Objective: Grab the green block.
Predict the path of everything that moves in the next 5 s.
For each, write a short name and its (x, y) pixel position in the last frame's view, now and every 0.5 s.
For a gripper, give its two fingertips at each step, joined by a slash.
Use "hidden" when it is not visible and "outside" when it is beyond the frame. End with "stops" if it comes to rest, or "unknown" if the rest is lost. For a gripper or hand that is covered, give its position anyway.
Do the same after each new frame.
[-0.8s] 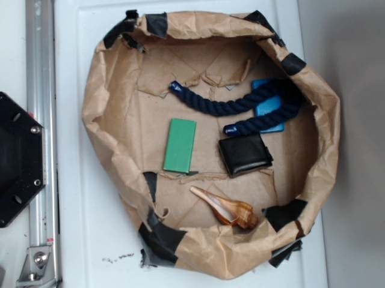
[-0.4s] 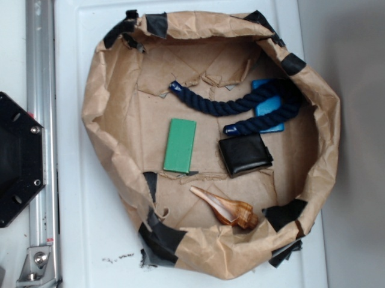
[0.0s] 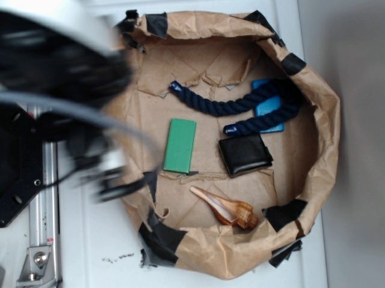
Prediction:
green block: (180, 146) (171, 145) (163, 144) (156, 143) stops
black robot gripper: (111, 168)/(99, 102) (153, 171)/(147, 107) (195, 173)/(194, 113) (226, 174)/(226, 116) (210, 167)/(196, 112) (194, 161)/(167, 109) (203, 155)/(180, 102) (217, 149)/(204, 95) (204, 153)/(212, 100) (155, 142)/(190, 98) (141, 144)/(180, 108)

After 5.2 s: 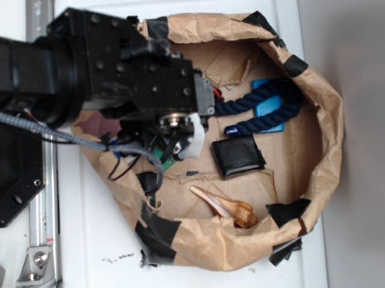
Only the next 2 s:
black robot gripper: (138, 149)/(178, 114) (152, 164)/(184, 122) (154, 169)/(183, 127) (160, 169)/(186, 126) (166, 169)/(189, 125)

